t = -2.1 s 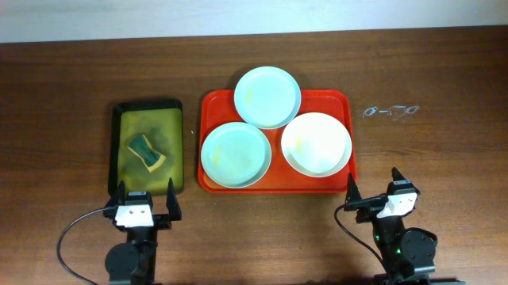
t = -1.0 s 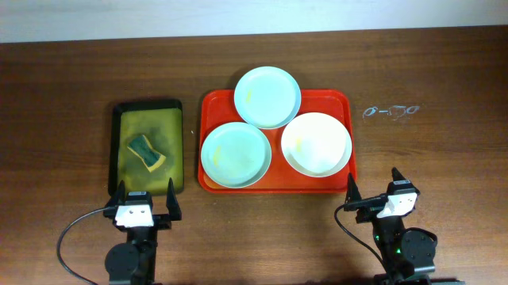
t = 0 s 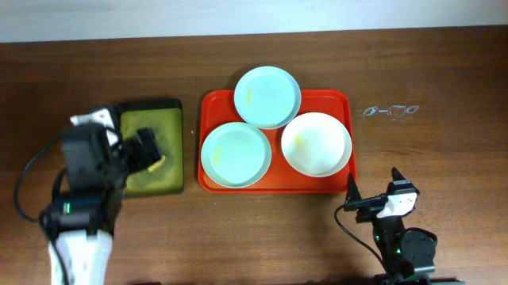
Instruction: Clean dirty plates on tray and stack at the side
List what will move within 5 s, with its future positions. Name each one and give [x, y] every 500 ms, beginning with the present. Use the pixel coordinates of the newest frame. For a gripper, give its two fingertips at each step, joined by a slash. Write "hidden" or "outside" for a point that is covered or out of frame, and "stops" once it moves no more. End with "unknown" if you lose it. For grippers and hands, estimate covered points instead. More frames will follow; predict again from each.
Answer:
green and yellow sponge: [147, 153] [147, 153] [148, 154] [128, 131] [138, 115] [234, 144] [233, 154] [233, 154] [233, 154] [234, 154] [237, 153]
robot's left gripper: [108, 151]/[151, 135] [128, 159]/[158, 137] [142, 153]/[146, 150] [120, 122]/[120, 122] [137, 116]/[137, 116] [237, 136]/[237, 136] [208, 126]/[233, 121] [179, 138]/[213, 129] [195, 138]/[212, 134] [227, 153]/[240, 151] [206, 153]/[206, 153]
robot's right gripper: [350, 172]/[392, 167] [350, 172]/[392, 167] [350, 172]/[392, 167] [350, 172]/[392, 167] [352, 166]/[396, 159] [329, 139]/[371, 115] [289, 121]/[305, 118] [262, 146]/[274, 142] [268, 147]/[268, 147] stops

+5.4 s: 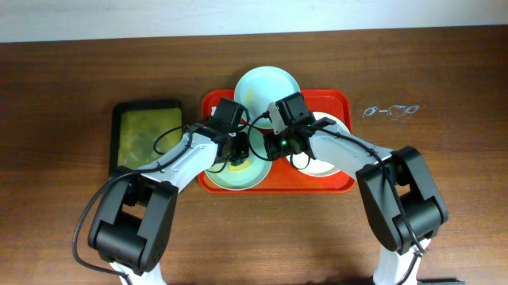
green and yellow sponge: [239, 153] [190, 146] [144, 142] [144, 156] stops
pale green plate: [237, 157] [244, 144] [250, 130] [252, 113] hidden [388, 82] [390, 103] [391, 109] stops
light blue plate: [268, 97] [268, 97] [268, 97] [268, 97] [268, 97] [268, 97] [268, 97] [268, 97] [262, 102] [252, 114] [245, 127]
robot's left gripper: [237, 150]/[237, 150] [199, 138]/[199, 138] [133, 136]/[133, 136] [123, 153]/[148, 136] [111, 147]/[144, 123] [111, 148]/[144, 124] [111, 148]/[144, 124] [111, 149]/[145, 124] [111, 149]/[145, 124] [114, 147]/[144, 125] [126, 151]/[153, 132]
robot's right gripper: [268, 148]/[268, 148] [269, 144]/[269, 144] [261, 104]/[261, 104] [248, 95]/[248, 94] [256, 95]/[256, 95] [415, 85]/[415, 85] [426, 110]/[438, 119] [294, 79]/[318, 74] [293, 95]/[300, 93] [274, 118]/[274, 118] [270, 127]/[271, 127]

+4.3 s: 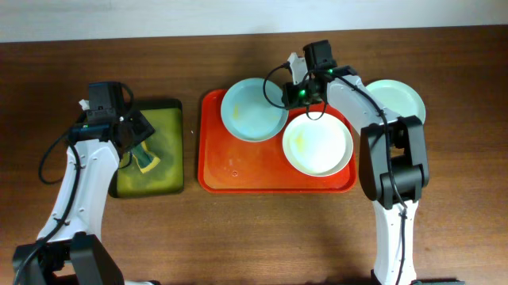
green and yellow sponge: [144, 157] [145, 157] [145, 157] [183, 146] [229, 133] hidden [234, 132] [233, 132] [232, 132] [227, 129] hidden
light blue plate: [254, 110] [247, 123] [240, 135] stops
robot's left gripper: [115, 146]/[141, 127] [123, 151]/[154, 129] [131, 155]/[147, 143] [135, 145]/[135, 145] [231, 121]/[231, 121] [213, 121]/[213, 121] [230, 126]/[242, 123] [227, 126]/[235, 124] [229, 127]/[232, 127] [224, 123]/[224, 123] [222, 137]/[222, 137]
robot's right gripper: [284, 101]/[284, 101] [267, 126]/[272, 125] stops

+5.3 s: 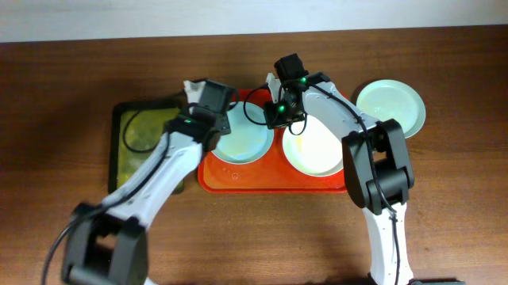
green and yellow sponge: hidden hidden [152, 136] [152, 136] [152, 136] [152, 136] [152, 134] [152, 129] [162, 125] [234, 130] [244, 137]
light blue plate: [240, 133] [254, 116] [267, 98] [402, 83] [392, 107] [388, 107] stops
white plate: [317, 144] [317, 144] [317, 144] [317, 144] [317, 144] [315, 145] [305, 146] [288, 146] [271, 146] [259, 140] [258, 139]
robot's left gripper: [205, 118]/[205, 118] [140, 127]/[140, 127] [142, 130]/[142, 130] [141, 132]/[141, 132] [141, 132]/[141, 132] [141, 132]/[141, 132] [141, 132]/[141, 132] [152, 137]/[152, 137] [146, 112]/[146, 112] [234, 124]/[234, 124] [239, 133]/[239, 133]
robot's right gripper: [270, 124]/[270, 124] [254, 83]/[254, 83] [273, 78]/[273, 78] [444, 92]/[444, 92] [383, 99]/[399, 105] [334, 132]/[352, 126] [331, 145]/[341, 144] [330, 143]/[333, 143] [299, 137]/[301, 137] [291, 137]/[291, 137] [291, 137]/[291, 137]

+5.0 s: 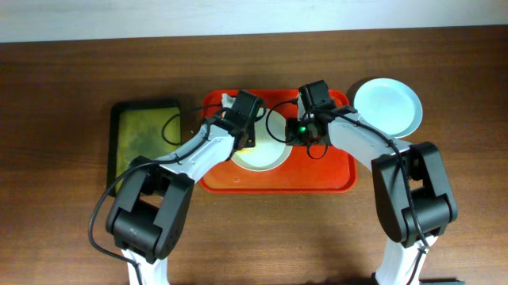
green and yellow sponge: [245, 138] [252, 131] hidden [154, 144] stops
white plate: [258, 139] [257, 139] [256, 139] [257, 136] [262, 121] [275, 104] [348, 87] [387, 106] stops
robot's left gripper: [233, 133]/[233, 133] [250, 126]/[250, 126] [212, 114]/[212, 114] [149, 141]/[149, 141] [124, 133]/[158, 113] stops
robot's right gripper: [291, 137]/[291, 137] [290, 137]/[290, 137] [289, 138]/[290, 138] [289, 138]/[290, 138] [286, 98]/[286, 98] [268, 85]/[268, 85] [387, 85]/[387, 85] [409, 103]/[427, 116] [353, 152]/[395, 161] [348, 169]/[392, 173] [342, 171]/[384, 159]

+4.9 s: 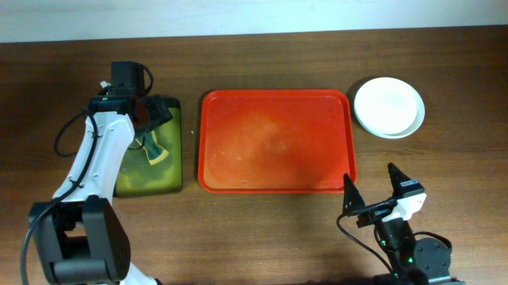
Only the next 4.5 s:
robot's left gripper: [124, 134]/[159, 114] [124, 134]/[159, 114] [124, 134]/[159, 114] [120, 126]/[165, 124] [123, 180]/[166, 175] stops

